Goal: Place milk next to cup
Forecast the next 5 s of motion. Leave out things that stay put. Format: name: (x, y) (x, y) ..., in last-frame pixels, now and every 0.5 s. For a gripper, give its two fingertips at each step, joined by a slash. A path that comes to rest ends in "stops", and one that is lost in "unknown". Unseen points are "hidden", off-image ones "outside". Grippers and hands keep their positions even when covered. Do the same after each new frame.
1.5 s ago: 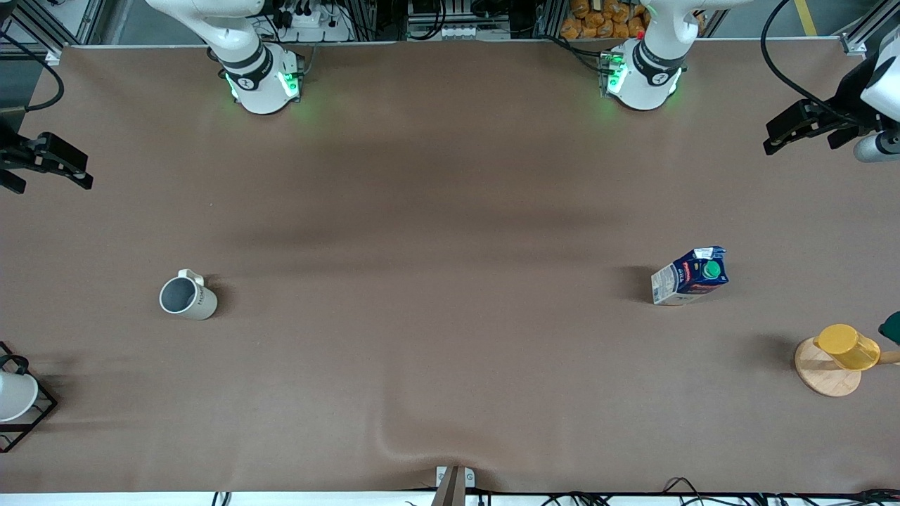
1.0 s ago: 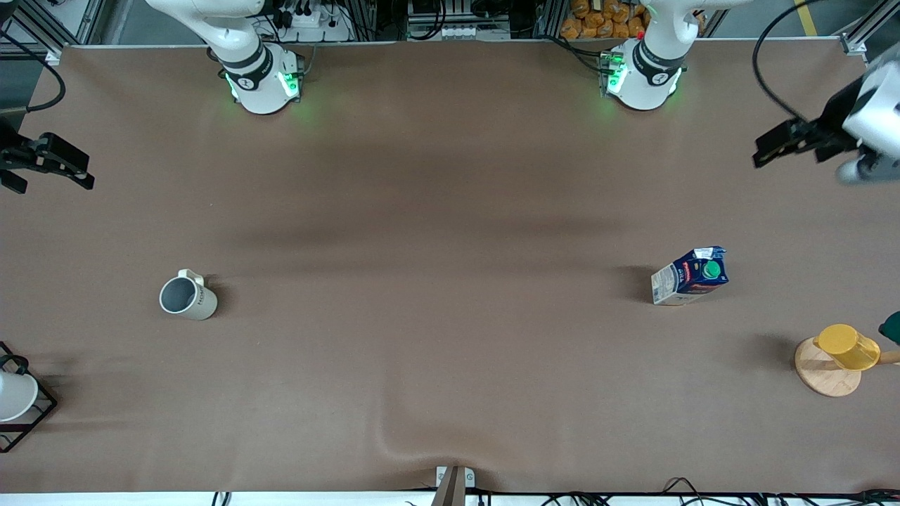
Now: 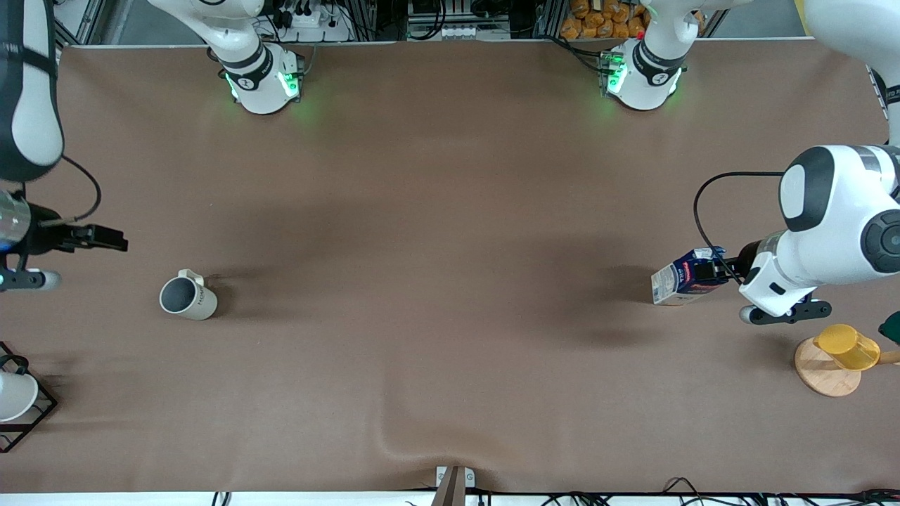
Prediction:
grey mug: (187, 295) (187, 295) (187, 295) (192, 294) (199, 293) (240, 288) (329, 273) (410, 267) (453, 266) stops
blue and white milk carton: (689, 277) (689, 277) (689, 277) (688, 279) (686, 282) (679, 280) (671, 271) (661, 265) (652, 262) (638, 256) (607, 243)
robot's left gripper: (699, 275)/(743, 269) (690, 275)/(733, 269) (686, 274)/(728, 268) (690, 273)/(717, 269) (693, 274)/(711, 272) (691, 274)/(709, 273) (679, 260)/(699, 259) (671, 251)/(691, 252) (661, 248)/(680, 249) (649, 242)/(669, 244) (616, 227)/(635, 229)
robot's right gripper: (74, 247)/(123, 246) (97, 281)/(140, 280) (119, 295)/(159, 294) (151, 294)/(173, 293) (172, 294)/(173, 294) (205, 288)/(207, 288) (309, 267)/(310, 268) (400, 254)/(401, 255) (443, 253)/(444, 254) (440, 255)/(452, 263) (387, 249)/(419, 276)

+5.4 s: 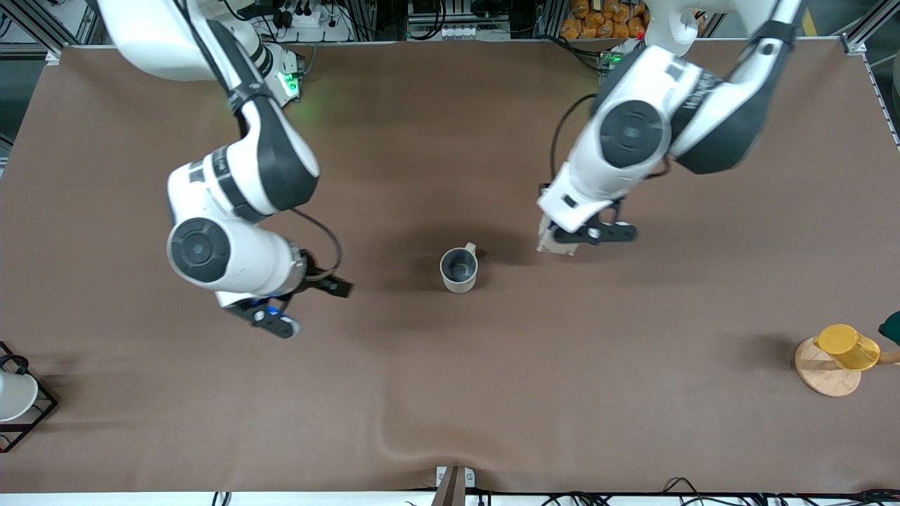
blue and white milk carton: (561, 225) (525, 215) (496, 214) (480, 220) (469, 221) (458, 222) stops
robot's left gripper: (563, 204)/(582, 204) (516, 190)/(534, 188) (487, 196)/(504, 195) (473, 211)/(491, 210) (464, 215)/(481, 215) (454, 212)/(470, 211) (452, 213)/(468, 211) (440, 214)/(476, 209) (444, 210)/(489, 206) (610, 235)/(663, 228) (712, 223)/(769, 218)
robot's right gripper: (305, 266)/(345, 285) (223, 287)/(267, 293) (149, 298)/(194, 297) (106, 264)/(153, 264) (111, 234)/(158, 234) (93, 219)/(143, 220) (68, 220)/(120, 221) (65, 223)/(118, 224) (68, 232)/(125, 231) (57, 228)/(115, 228) (52, 226)/(110, 227)

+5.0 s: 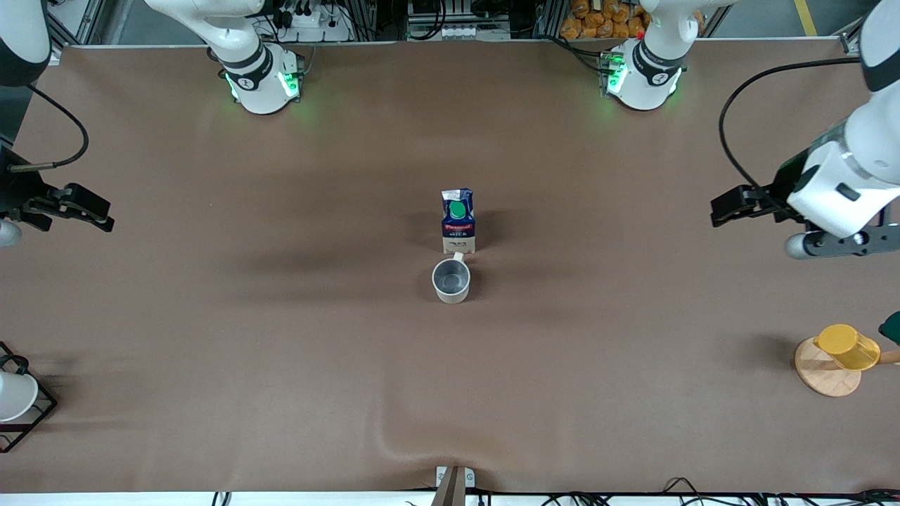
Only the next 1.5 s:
robot's left gripper: (716, 222)/(772, 217) (739, 209)/(797, 204) (761, 185)/(821, 179) (768, 168)/(828, 163)

